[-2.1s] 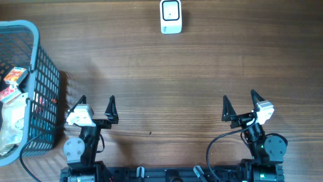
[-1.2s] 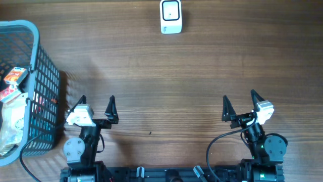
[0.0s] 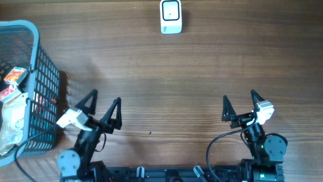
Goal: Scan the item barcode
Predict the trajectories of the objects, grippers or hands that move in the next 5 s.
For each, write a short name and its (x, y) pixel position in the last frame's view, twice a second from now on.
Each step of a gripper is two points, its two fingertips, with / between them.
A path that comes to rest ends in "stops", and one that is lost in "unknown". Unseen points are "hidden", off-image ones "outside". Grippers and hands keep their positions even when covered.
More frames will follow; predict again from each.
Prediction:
blue mouthwash bottle: (35, 124) hidden (35, 124) (35, 124) (35, 124) (35, 124) (35, 124) (35, 124) (35, 124) (34, 122) (31, 118)
robot's left gripper: (95, 90)/(117, 97) (65, 58)/(97, 56) outside outside (8, 135)/(21, 106) (19, 138)/(31, 110) (22, 137)/(33, 110) (29, 140)/(40, 113) (27, 132)/(34, 116) (28, 126)/(31, 119) (21, 121)/(24, 113)

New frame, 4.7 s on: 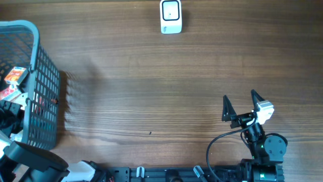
blue mouthwash bottle: (33, 120) (30, 116) (28, 105) (54, 78) (81, 51) (137, 67) (168, 72) (177, 74) (181, 76) stops
robot's left gripper: (26, 124)/(28, 117) (20, 120)/(23, 113) (7, 111)/(10, 103) outside (69, 55)/(74, 51) (132, 65)/(139, 63) (168, 65)/(175, 64) (172, 72)/(187, 72) (170, 57)/(191, 55) (22, 37)/(54, 17) outside

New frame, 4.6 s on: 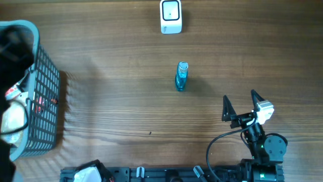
white plastic pouch: (13, 121) (13, 121) (13, 121) (13, 121) (13, 121) (13, 121) (33, 110) (84, 81) (135, 52) (139, 59) (142, 66)
robot's left gripper: outside/(12, 30) outside outside outside/(21, 107) (13, 131)/(35, 117) (15, 133)/(34, 121) (24, 110)/(24, 110) outside (136, 60)/(136, 60) (131, 50)/(146, 48) outside

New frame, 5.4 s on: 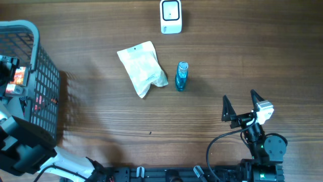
black and red packet with white label: (38, 103) (38, 103) (36, 98) (33, 93) hidden (31, 91) (31, 91) (31, 91) (31, 88) (29, 86) (28, 40)
robot's left gripper: (10, 96)/(19, 69) (42, 109)/(44, 85) (46, 103)/(44, 89) (43, 97)/(42, 93) (10, 65)/(9, 61) outside (3, 87)/(7, 59) (27, 97)/(29, 74) (36, 99)/(39, 77) (32, 84)/(32, 83) (10, 41)/(10, 41)

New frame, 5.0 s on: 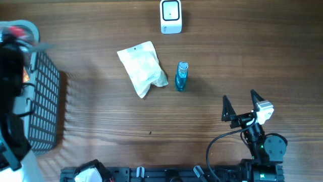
black and red packet with white label: (28, 40) (128, 70) (141, 78) (141, 78) (141, 78) (141, 78) (141, 78) (139, 81) (134, 87) stops
red tissue pack: hidden (10, 88) (10, 88) (10, 88) (10, 88) (10, 88) (79, 53) (121, 32) hidden (149, 69) (149, 69)
robot's left gripper: (10, 41)/(10, 41) (136, 64)/(141, 60) (74, 24)/(95, 8) outside (2, 98)/(6, 73) (13, 92)/(14, 89) outside (146, 60)/(146, 60) (143, 55)/(162, 48) outside (8, 83)/(29, 68)

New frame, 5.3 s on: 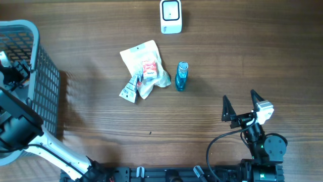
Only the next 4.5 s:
blue mouthwash bottle: (182, 76) (182, 76) (182, 76) (185, 77) (203, 83) (207, 84) stops
orange tissue pack: (21, 76) (72, 73) (123, 71) (166, 70) (177, 76) (180, 77) stops
robot's left gripper: (19, 83)/(35, 72) outside/(1, 50) (113, 38)/(114, 37) (166, 69)/(167, 68) (152, 63)/(172, 56) (111, 42)/(133, 29) (92, 67)/(116, 52) stops
robot's right gripper: (225, 96)/(251, 90) (225, 96)/(251, 90) (225, 96)/(251, 90) (225, 96)/(251, 90) (225, 96)/(251, 90) (225, 96)/(251, 90) (225, 96)/(251, 90) (239, 91)/(231, 95) (217, 67)/(227, 89) (212, 69)/(231, 88)

